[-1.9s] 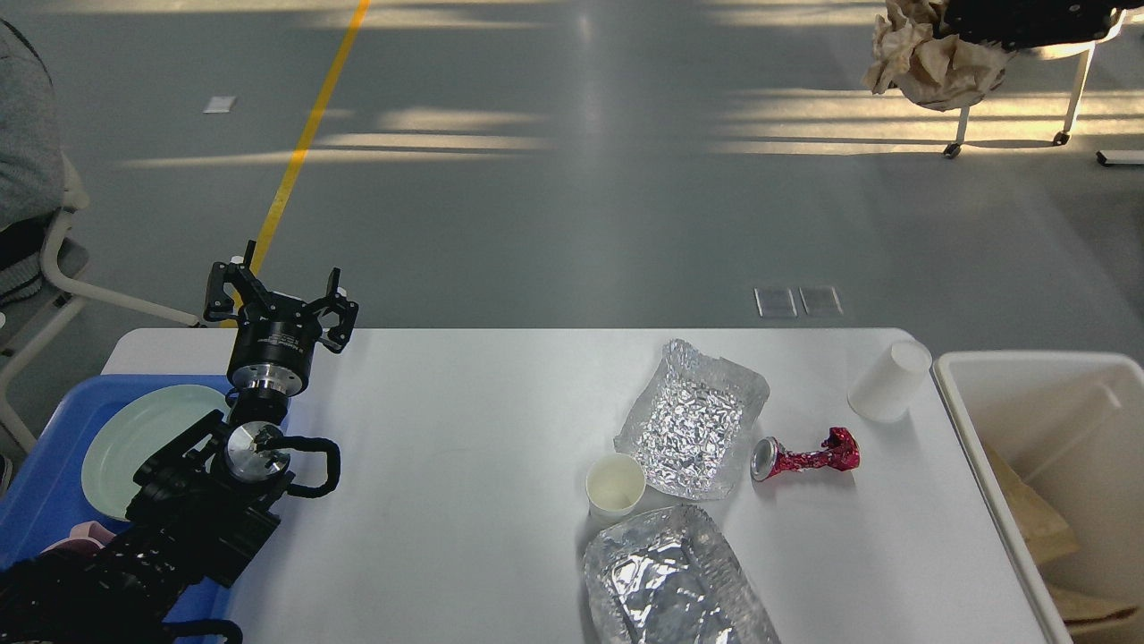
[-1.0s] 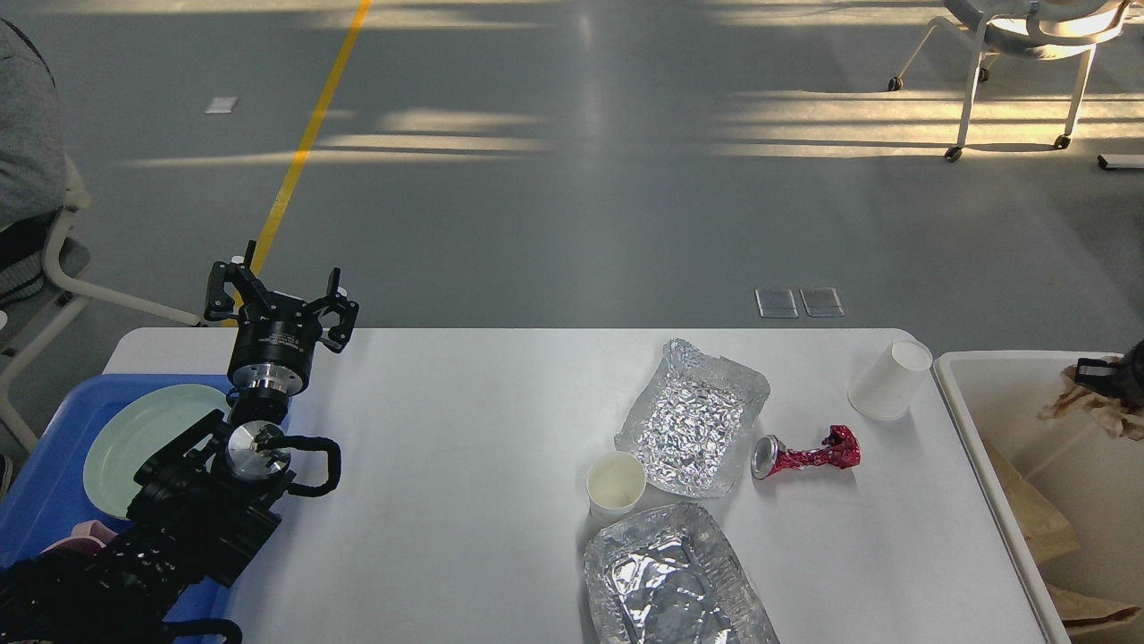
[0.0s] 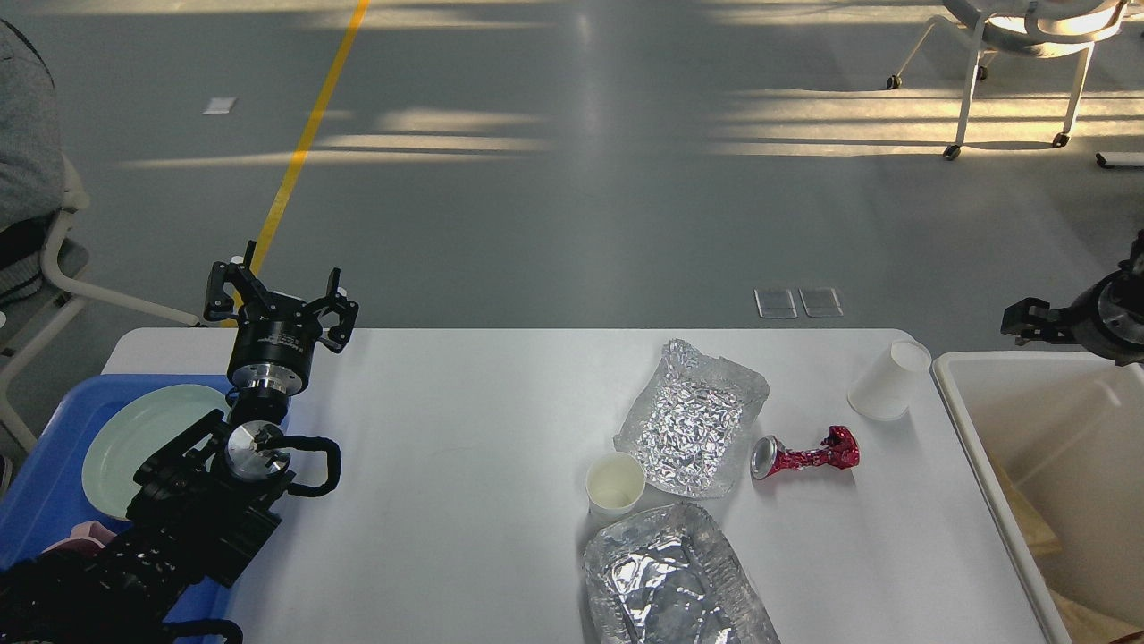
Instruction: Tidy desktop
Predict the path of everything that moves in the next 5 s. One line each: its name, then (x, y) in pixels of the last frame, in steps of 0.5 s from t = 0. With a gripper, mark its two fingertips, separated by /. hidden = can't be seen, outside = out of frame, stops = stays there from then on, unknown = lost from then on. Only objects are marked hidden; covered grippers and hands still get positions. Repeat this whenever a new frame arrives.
robot's right gripper: (1004, 323)/(1095, 342) (903, 100)/(993, 136) outside outside (808, 150)/(885, 187) (846, 307)/(923, 327) (860, 318)/(932, 339) (879, 343)/(949, 365) (876, 337)/(943, 361) (875, 351)/(940, 374) (871, 347)/(927, 368)

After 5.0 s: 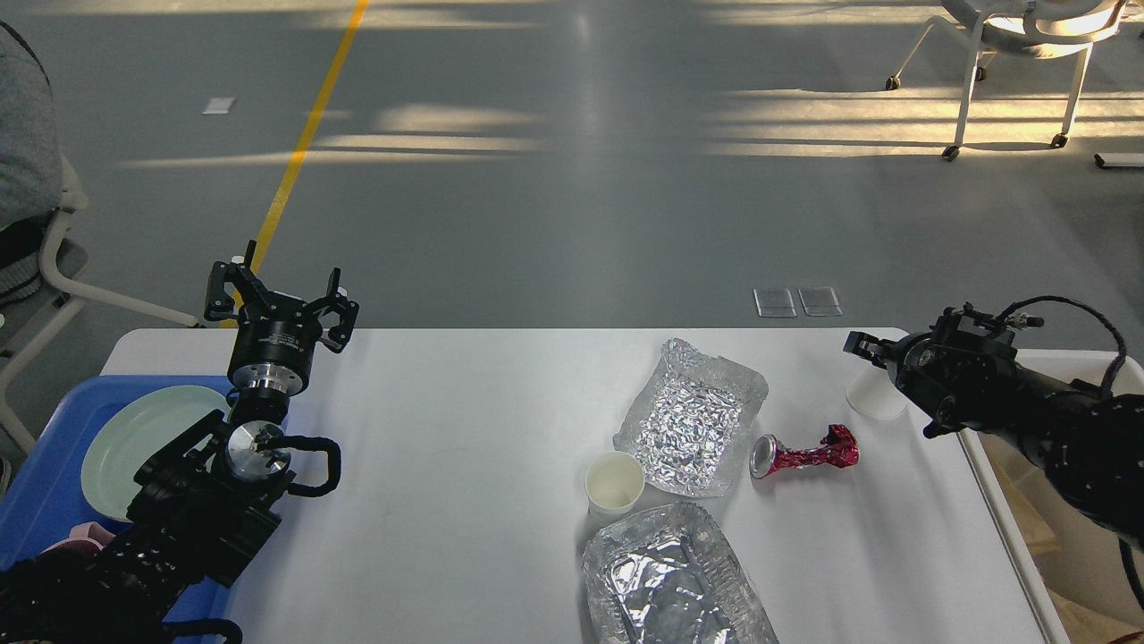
white paper cup: (887, 381) (882, 376) (877, 372) (875, 370) (869, 361) (876, 274) (895, 117) (852, 5) (877, 66) (983, 207) (1118, 380)
robot's right gripper: (870, 348)/(924, 368) (869, 349)/(916, 367) (871, 350)/(913, 366) (879, 352)/(909, 363) (877, 348)/(906, 358) (894, 246)/(928, 258) (910, 65)/(954, 81) outside (895, 12)/(931, 26) (1006, 178)/(1041, 192) (1117, 339)/outside

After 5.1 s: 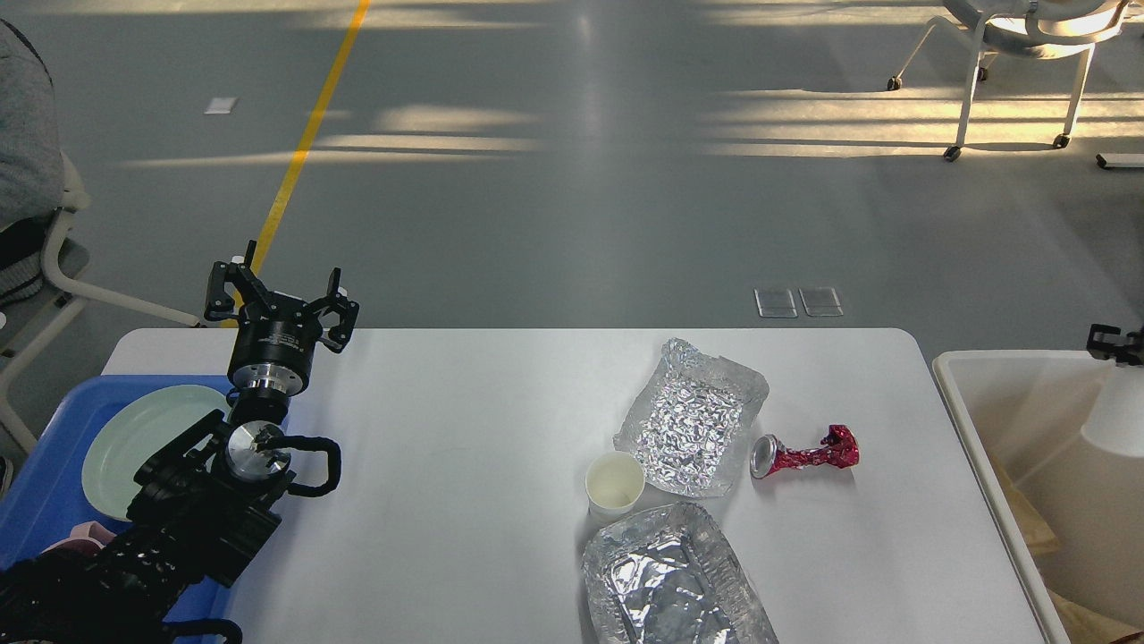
robot's right gripper: (1114, 356)/outside (1094, 352)/outside (940, 169)/(1031, 192) outside outside (760, 179)/(838, 206) (768, 350)/(842, 357) (834, 398)/(906, 396) (839, 419)/(910, 418) (825, 433)/(891, 434) (837, 448)/(876, 449)

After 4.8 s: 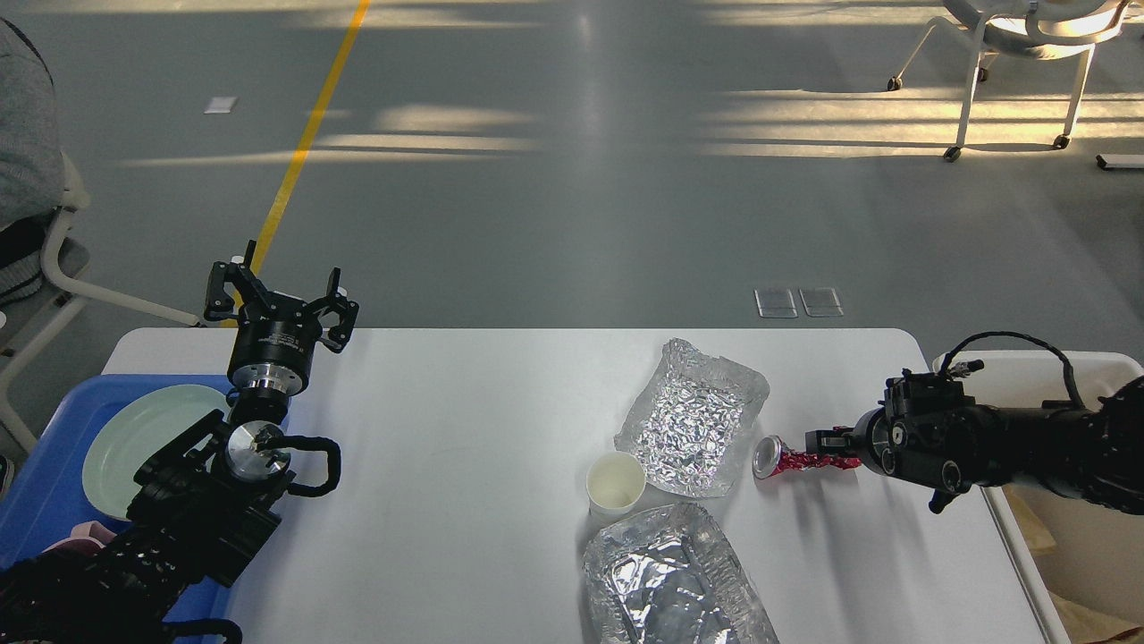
crushed red can: (808, 456) (813, 435) (820, 412) (863, 362) (814, 129) (797, 34) (825, 91) (974, 366) (1104, 411) (1057, 496) hidden
robot's right gripper: (831, 444)/(884, 445) (848, 443)/(868, 444) (866, 412)/(866, 412) (912, 352)/(912, 352) (856, 96)/(856, 96) outside (879, 110)/(879, 110) (1035, 382)/(1035, 382) outside (1112, 417)/outside (1026, 363)/(1119, 383)

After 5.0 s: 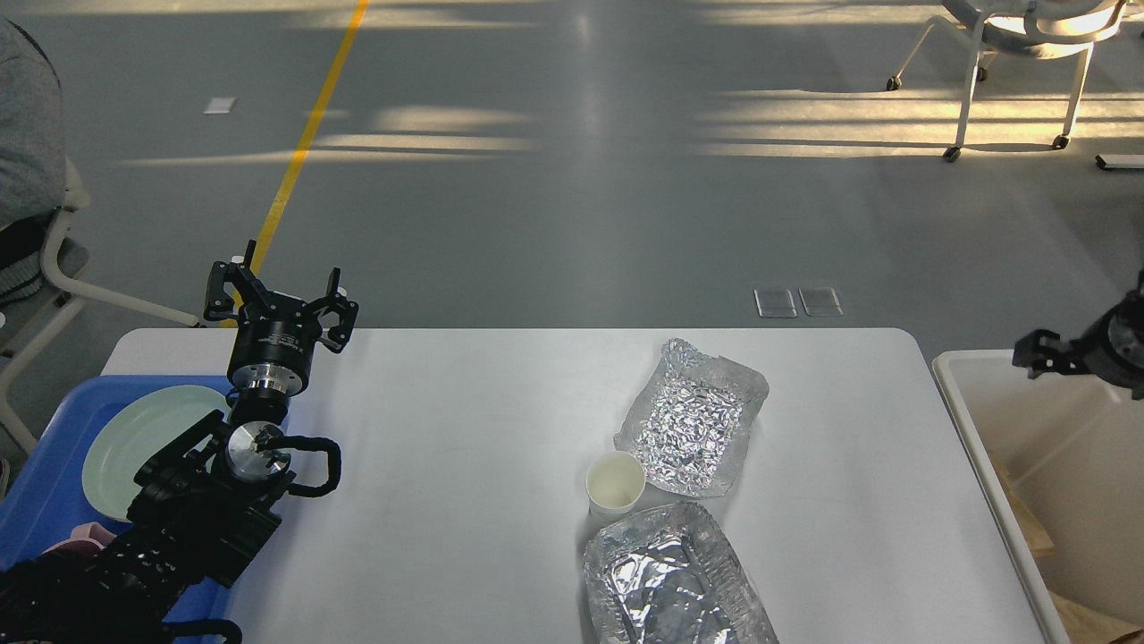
crinkled silver foil sheet: (692, 420) (692, 420) (692, 420) (692, 420) (692, 420) (692, 420) (692, 420) (692, 420) (685, 414) (664, 334) (671, 205)
robot's right gripper: (1022, 361)/(1115, 380) (846, 154)/(931, 185) outside outside/(783, 59) (688, 285)/(758, 321) (726, 390)/(790, 419) (720, 440)/(776, 468) (740, 465)/(740, 465) (725, 454)/(725, 454) (712, 367)/(712, 367) (734, 233)/(734, 233)

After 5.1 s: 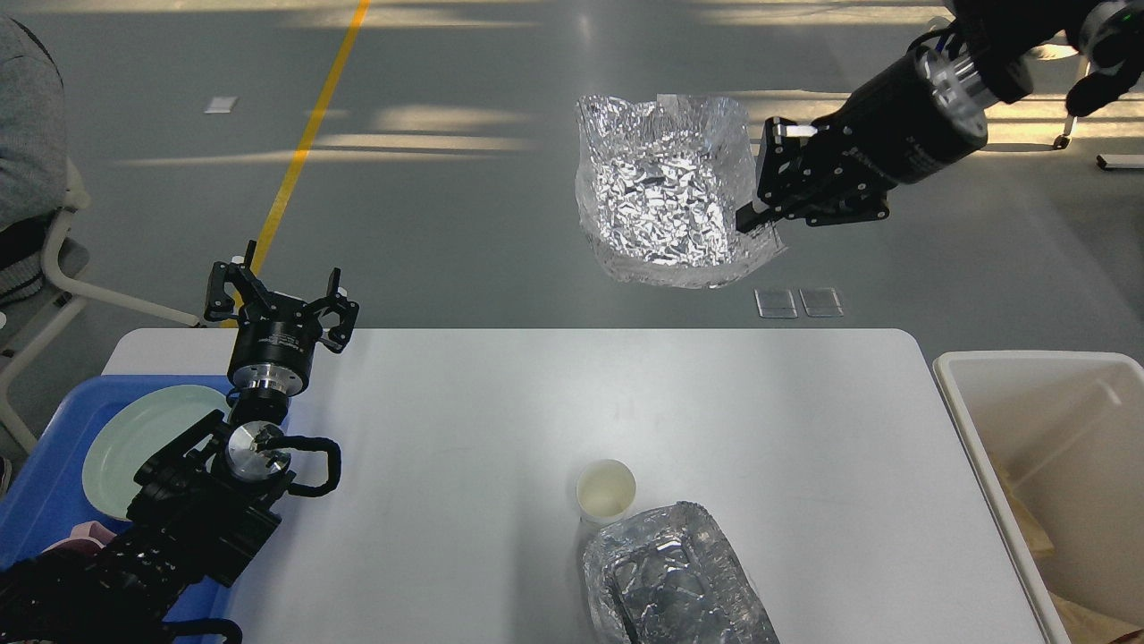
crinkled silver foil sheet: (672, 191) (736, 108) (814, 121) (922, 325) (1064, 382) (1061, 429) (1030, 485) (1017, 510) stops
robot's right gripper: (738, 209)/(738, 209) (786, 71)/(786, 71) (882, 169)/(882, 169) (982, 352)/(982, 352) outside (1131, 407)/outside (1087, 375)/outside (896, 262)/(976, 282) (688, 158)/(773, 192) (635, 158)/(725, 196) (694, 376)/(775, 395)

